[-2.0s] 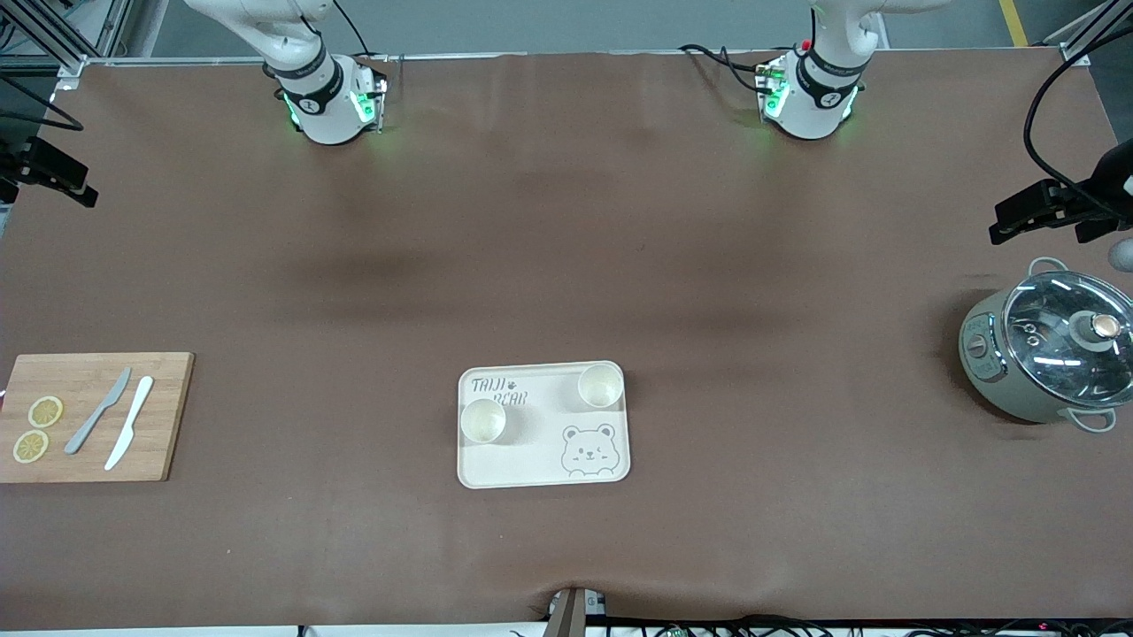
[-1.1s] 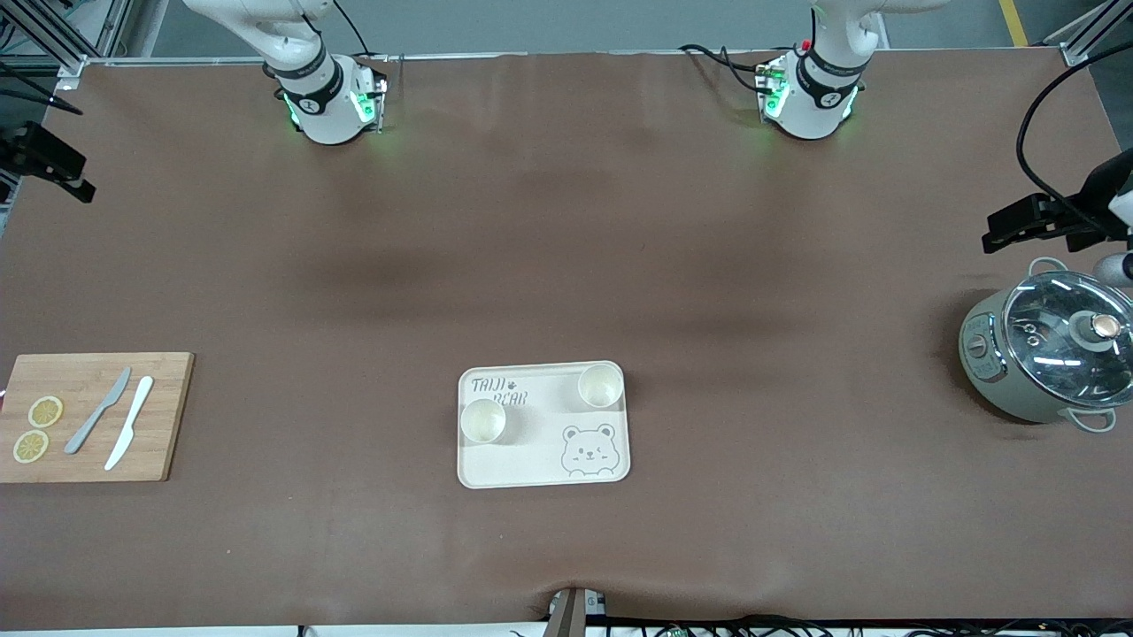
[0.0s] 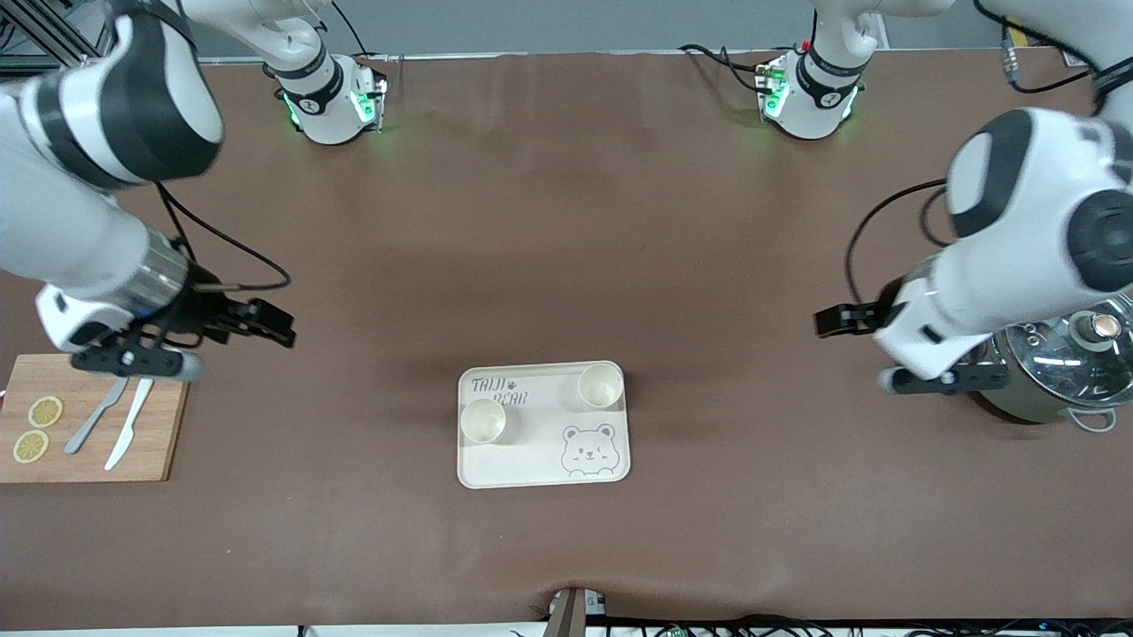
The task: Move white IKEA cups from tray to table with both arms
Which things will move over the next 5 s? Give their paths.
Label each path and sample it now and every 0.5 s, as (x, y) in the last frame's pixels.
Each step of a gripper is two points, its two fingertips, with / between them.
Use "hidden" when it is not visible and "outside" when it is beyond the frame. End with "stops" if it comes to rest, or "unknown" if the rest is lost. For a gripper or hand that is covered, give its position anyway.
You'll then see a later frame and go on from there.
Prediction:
white cup: (600, 384) (600, 384) (600, 384) (600, 384) (600, 384) (600, 384) (599, 382) (597, 379) (632, 393) (705, 407) (784, 422)
robot's left gripper: (819, 332)/(882, 329) (726, 356)/(785, 347) (647, 373)/(701, 363) (610, 379)/(661, 372) (603, 383)/(651, 376) (595, 379)/(640, 375) (606, 377)/(617, 376) (611, 378)/(612, 378) (649, 392)/(651, 392) (721, 405)/(723, 405) (801, 423)/(802, 423)
robot's right gripper: (233, 339)/(293, 342) (312, 380)/(368, 384) (374, 404)/(426, 405) (404, 412)/(455, 413) (420, 416)/(468, 416) (432, 422)/(479, 421) (437, 422)/(484, 422) (442, 423)/(484, 423) (457, 426)/(468, 426) stops

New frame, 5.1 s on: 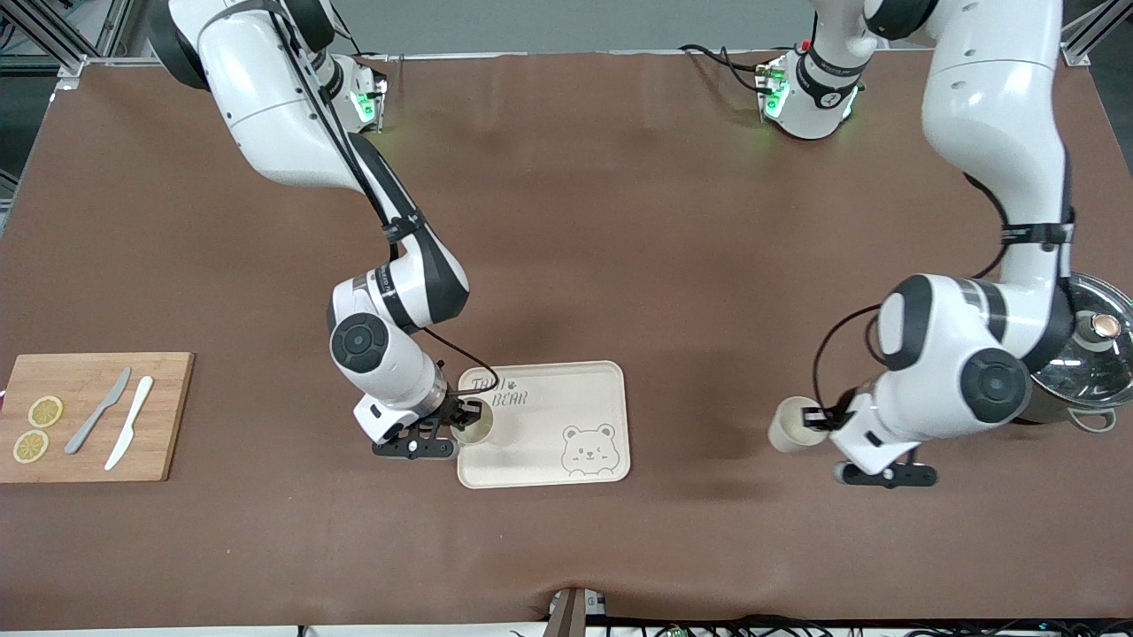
white cup: (471, 421) (410, 424) (348, 431) (313, 438) (303, 446) (293, 453) stops
white cup: (795, 425) (858, 425) (866, 418) stops
robot's left gripper: (815, 425)/(817, 425) (886, 427)/(887, 427) (884, 417)/(885, 417) (876, 414)/(879, 414) (862, 415)/(896, 415) (883, 427)/(935, 426) (922, 430)/(981, 429) (955, 379)/(1021, 378) (987, 317)/(1059, 313) (1007, 252)/(1085, 249) (1008, 231)/(1087, 228)
robot's right gripper: (459, 425)/(461, 425) (396, 428)/(398, 428) (332, 436)/(334, 435) (282, 443)/(283, 443) (270, 458)/(271, 457) (273, 468)/(274, 467) (277, 471)/(279, 470) (277, 472)/(282, 469) (250, 484)/(289, 465) (234, 481)/(282, 456) (185, 433)/(240, 409)

